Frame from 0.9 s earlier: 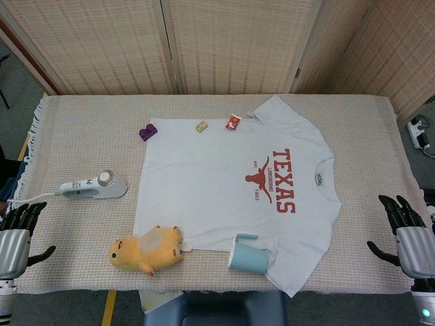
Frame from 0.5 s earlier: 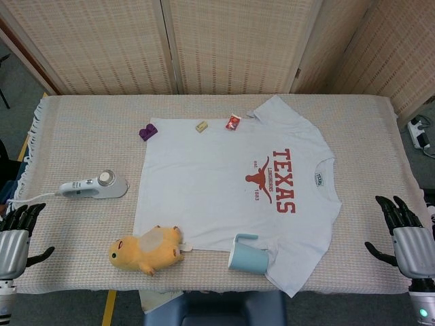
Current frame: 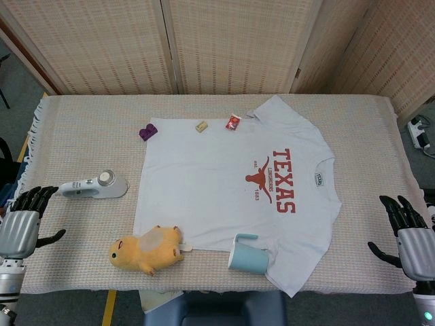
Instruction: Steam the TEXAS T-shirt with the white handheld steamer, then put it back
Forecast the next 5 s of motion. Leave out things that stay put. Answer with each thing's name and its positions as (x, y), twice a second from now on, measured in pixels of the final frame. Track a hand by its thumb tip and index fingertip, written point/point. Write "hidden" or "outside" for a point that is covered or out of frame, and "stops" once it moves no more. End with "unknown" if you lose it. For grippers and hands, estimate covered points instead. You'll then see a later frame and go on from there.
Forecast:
white handheld steamer: (97, 187) (97, 187) (97, 187) (97, 187) (99, 186) (105, 180) (141, 183) (178, 191) (173, 182) (144, 168) (170, 170)
left robot hand: (65, 231)/(58, 187) (81, 206)/(78, 170) (86, 195)/(84, 166) (86, 192)/(84, 171) (90, 191)/(86, 177) (97, 184)/(93, 170) (129, 185)/(130, 170) (168, 192)/(171, 178) (166, 184)/(166, 170) (138, 171)/(136, 157) (163, 173)/(163, 158)
right robot hand: (368, 242)/(380, 196) (370, 241)/(381, 194) (371, 241)/(382, 194) (371, 241)/(383, 195) (365, 244)/(374, 198) (342, 242)/(336, 206) (313, 236)/(296, 215) (303, 240)/(285, 222) stops

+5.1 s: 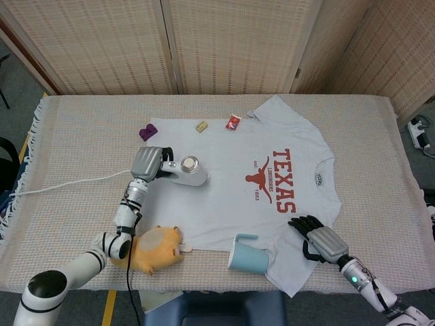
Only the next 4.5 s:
white handheld steamer: (178, 172) (192, 181) (152, 166) (137, 157) (185, 189) (162, 183) (133, 174) (119, 176) (114, 177) (113, 178)
left robot hand: (171, 174)/(171, 159) (186, 181)/(185, 168) (146, 168)/(142, 154) (130, 162)/(127, 147) (176, 189)/(178, 175) (155, 183)/(155, 170) (126, 176)/(124, 162) (112, 179)/(108, 165) (105, 179)/(95, 143) (68, 189)/(53, 150)
right robot hand: (305, 241)/(287, 223) (307, 241)/(289, 222) (306, 241)/(288, 223) (305, 242)/(287, 223) (307, 244)/(290, 225) (307, 244)/(290, 225) (309, 242)/(291, 222) (314, 238)/(296, 217) (325, 231)/(308, 207) (334, 236)/(340, 192)

